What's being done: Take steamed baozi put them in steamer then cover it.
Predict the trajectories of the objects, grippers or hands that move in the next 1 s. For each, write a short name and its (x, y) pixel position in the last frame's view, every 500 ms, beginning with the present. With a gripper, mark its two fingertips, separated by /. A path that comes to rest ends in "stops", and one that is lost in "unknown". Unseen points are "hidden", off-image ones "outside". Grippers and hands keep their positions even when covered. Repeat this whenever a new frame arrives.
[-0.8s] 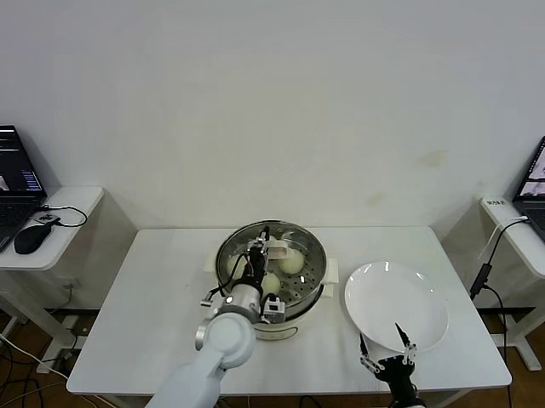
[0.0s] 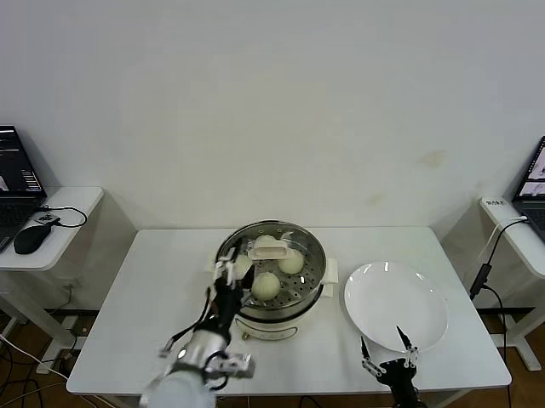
robot's left gripper: (246, 235)/(257, 261) (178, 276)/(217, 293) (140, 327)/(182, 329)

